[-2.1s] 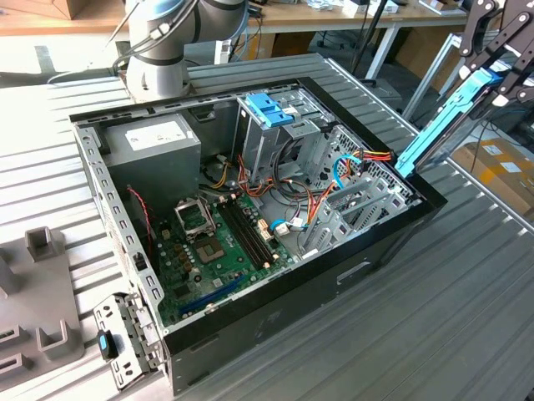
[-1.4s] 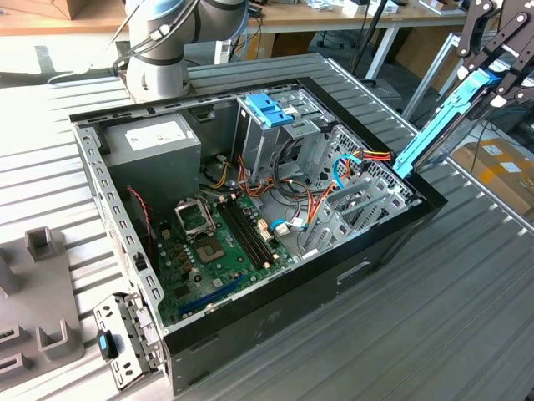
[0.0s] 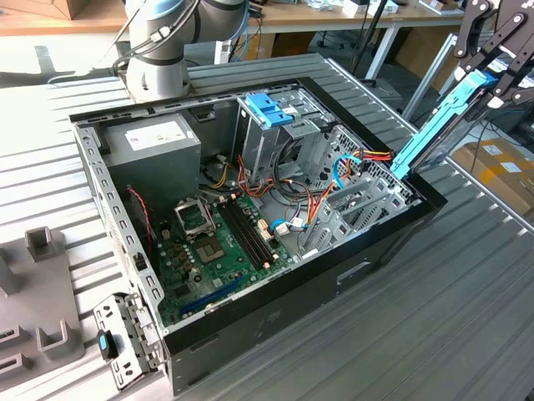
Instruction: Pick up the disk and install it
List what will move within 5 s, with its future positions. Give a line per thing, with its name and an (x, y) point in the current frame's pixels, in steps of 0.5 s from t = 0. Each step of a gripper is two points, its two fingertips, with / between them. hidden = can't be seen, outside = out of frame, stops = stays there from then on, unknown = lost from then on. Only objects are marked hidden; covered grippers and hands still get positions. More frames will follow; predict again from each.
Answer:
hard disk in blue caddy: (453, 122) (451, 123) (449, 123) (447, 124) (444, 125) (442, 126) (439, 127) (438, 127) (436, 128) stops
gripper: (453, 97)/(470, 112) (451, 98)/(468, 113) (449, 99)/(466, 114) (446, 100)/(463, 115) (444, 101)/(461, 116) (442, 102)/(459, 117) (439, 103)/(456, 118) (436, 103)/(453, 118) (434, 103)/(452, 119) stops

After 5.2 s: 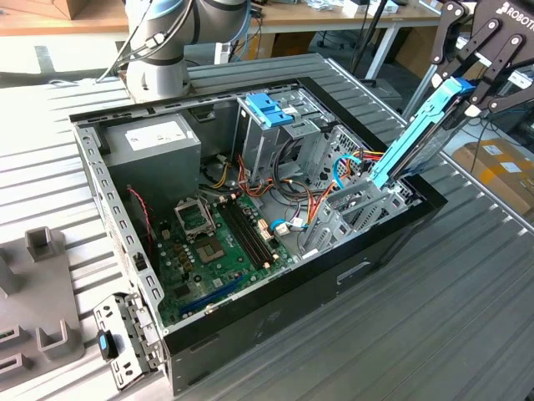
hard disk in blue caddy: (432, 129) (431, 129) (429, 130) (428, 131) (427, 131) (425, 133) (424, 134) (422, 135) (420, 136) (419, 138) (417, 139)
gripper: (431, 105)/(448, 121) (430, 106)/(447, 122) (429, 107)/(446, 122) (427, 108)/(444, 123) (425, 108)/(442, 124) (423, 109)/(440, 125) (421, 110)/(438, 126) (420, 112)/(437, 128) (419, 113)/(436, 129) stops

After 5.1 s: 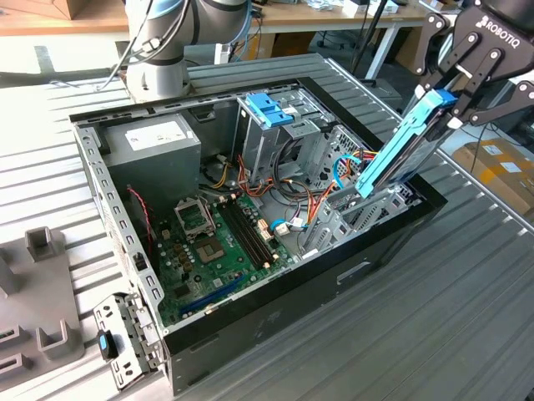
hard disk in blue caddy: (416, 140) (415, 141) (413, 142) (411, 144) (408, 145) (406, 146) (405, 148) (403, 149) (401, 150) stops
gripper: (415, 116)/(432, 132) (413, 118)/(430, 134) (411, 120)/(428, 136) (408, 122)/(425, 138) (406, 123)/(423, 140) (404, 125)/(420, 141) (401, 126)/(418, 143) (400, 128)/(416, 144) (399, 129)/(415, 145) stops

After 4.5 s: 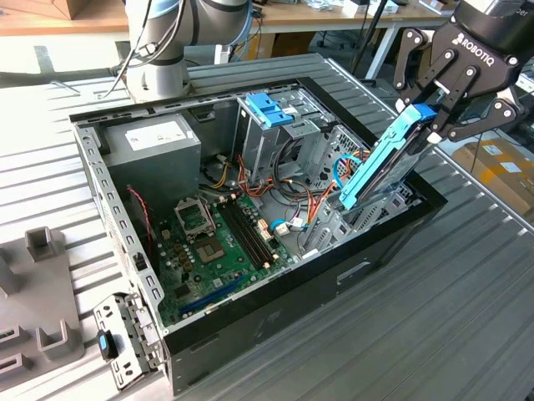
hard disk in blue caddy: (400, 151) (399, 152) (394, 153) (387, 153) (388, 153) (389, 153) (389, 153) (388, 154) (387, 155) (386, 156) (383, 160)
gripper: (397, 130)/(413, 146) (396, 131)/(412, 148) (395, 132)/(411, 149) (384, 132)/(400, 148) (385, 132)/(400, 148) (386, 132)/(402, 147) (386, 132)/(402, 148) (384, 132)/(400, 147) (384, 133)/(399, 148) (382, 136)/(397, 152) (381, 139)/(395, 154)

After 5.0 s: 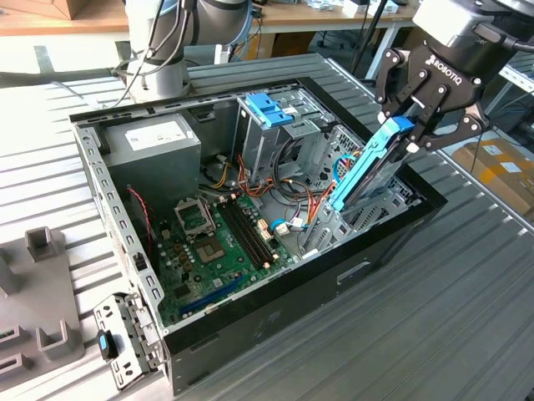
hard disk in blue caddy: (383, 160) (381, 162) (380, 164) (378, 166) (377, 167) (376, 169) (375, 171) stops
gripper: (381, 139)/(395, 154) (379, 142)/(393, 157) (378, 144)/(392, 159) (377, 146)/(391, 161) (375, 149)/(390, 164) (374, 150)/(389, 165) (373, 152)/(387, 167) (372, 154)/(386, 168) stops

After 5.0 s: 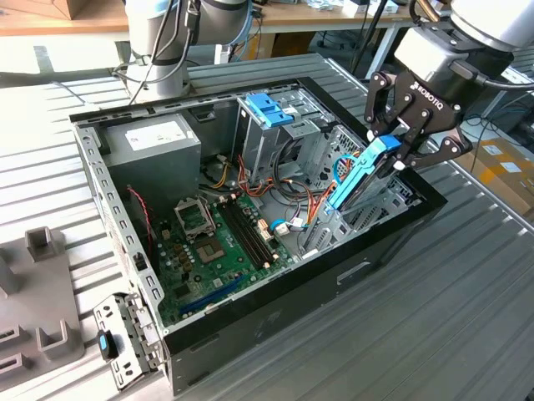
hard disk in blue caddy: (373, 174) (370, 178) (349, 207) (340, 219) stops
gripper: (371, 156)/(385, 171) (371, 156)/(385, 171) (368, 152)/(389, 174) (368, 152)/(389, 174) (370, 155)/(384, 170) (372, 165)/(373, 165) (374, 165)/(374, 165) (377, 163)/(377, 164) (380, 162)/(381, 162) (382, 161)/(383, 161) (385, 160)/(385, 160)

